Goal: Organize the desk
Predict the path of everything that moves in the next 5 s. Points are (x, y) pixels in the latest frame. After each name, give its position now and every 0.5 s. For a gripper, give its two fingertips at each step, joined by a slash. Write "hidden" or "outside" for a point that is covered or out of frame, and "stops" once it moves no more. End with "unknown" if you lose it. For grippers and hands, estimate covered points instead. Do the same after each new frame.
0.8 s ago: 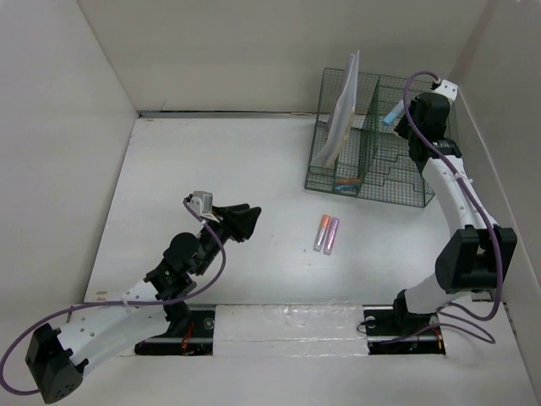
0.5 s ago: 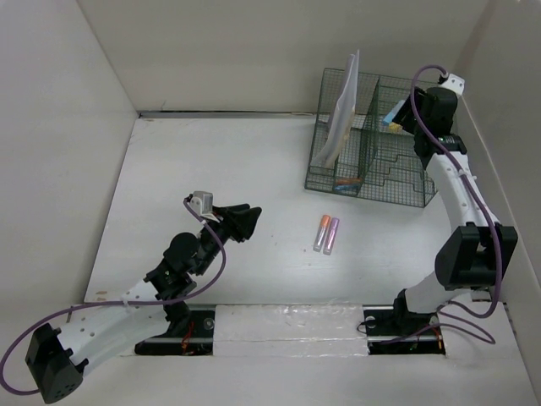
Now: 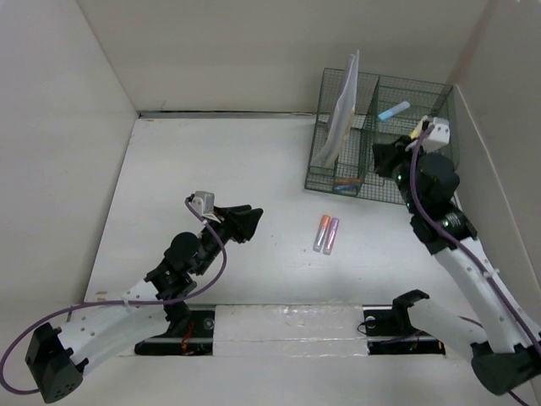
orange highlighter: (321, 233) (321, 233) hidden hidden hidden (389, 120) hidden hidden hidden (428, 111) (428, 111)
robot's right gripper: (375, 143)/(375, 143) (318, 240)/(330, 240) (312, 236)/(325, 235) (313, 230)/(324, 230) (316, 232)/(320, 232) (340, 162)/(344, 163) (405, 107)/(410, 109) (416, 97)/(427, 102) (403, 112)/(404, 112) (335, 231)/(350, 230) (322, 248)/(337, 246)

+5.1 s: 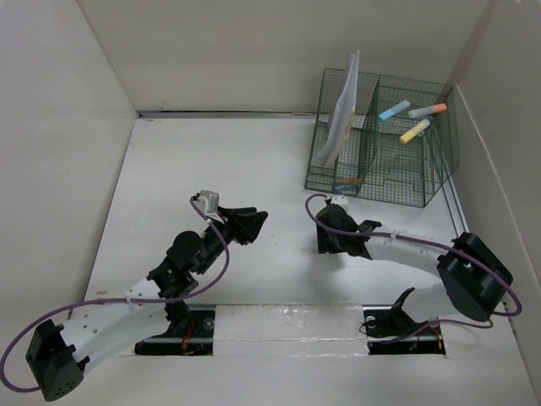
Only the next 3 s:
purple highlighter: hidden (333, 171) (381, 126) hidden hidden (392, 115) (392, 115)
robot's left gripper: (256, 207)/(266, 211) (255, 207)/(266, 211) (257, 208)/(267, 212) (258, 209)/(268, 212) (263, 211)/(273, 215) (268, 211)/(279, 216) (249, 204)/(259, 208)
robot's right gripper: (321, 245)/(336, 244) (319, 232)/(325, 231) (394, 117)/(401, 119) (397, 111)/(403, 112) (398, 99)/(423, 108) (337, 179)/(361, 161) (333, 246)/(347, 219)

